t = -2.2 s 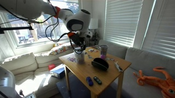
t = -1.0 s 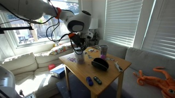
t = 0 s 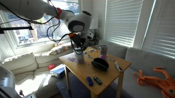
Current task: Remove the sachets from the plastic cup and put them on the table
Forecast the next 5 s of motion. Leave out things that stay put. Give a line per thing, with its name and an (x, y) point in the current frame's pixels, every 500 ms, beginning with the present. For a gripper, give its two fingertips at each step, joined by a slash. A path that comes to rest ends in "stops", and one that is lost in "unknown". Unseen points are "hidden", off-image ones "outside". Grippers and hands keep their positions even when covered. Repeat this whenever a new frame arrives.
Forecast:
translucent white plastic cup: (80, 56) (80, 56) (80, 56) (80, 56) (80, 56) (80, 55) (80, 55) (81, 55) (82, 54) (83, 54) (84, 53)
beige and purple sachets: (80, 56) (80, 56) (80, 56) (80, 56) (80, 56) (80, 56) (80, 56) (80, 55) (81, 53) (82, 47) (83, 42)
gripper: (81, 52)/(78, 48) (82, 52)/(79, 48) (82, 53)/(79, 49) (82, 53)/(79, 50) (82, 53)/(79, 51) (82, 53)/(80, 52) (81, 53)/(81, 52) (82, 53)/(81, 52) (83, 50)/(82, 49) (84, 43)/(83, 42) (84, 37)/(83, 36)

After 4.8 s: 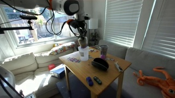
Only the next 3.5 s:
beige and purple sachets: (83, 43) (82, 42) (82, 42) (80, 52) (81, 61) (83, 65) stops
gripper: (84, 39)/(83, 38) (84, 34)/(83, 33) (83, 37)/(82, 36) (82, 47)/(80, 46) (83, 57)/(81, 56) (85, 60)/(83, 59) (88, 62)/(82, 58) (89, 59)/(81, 55)

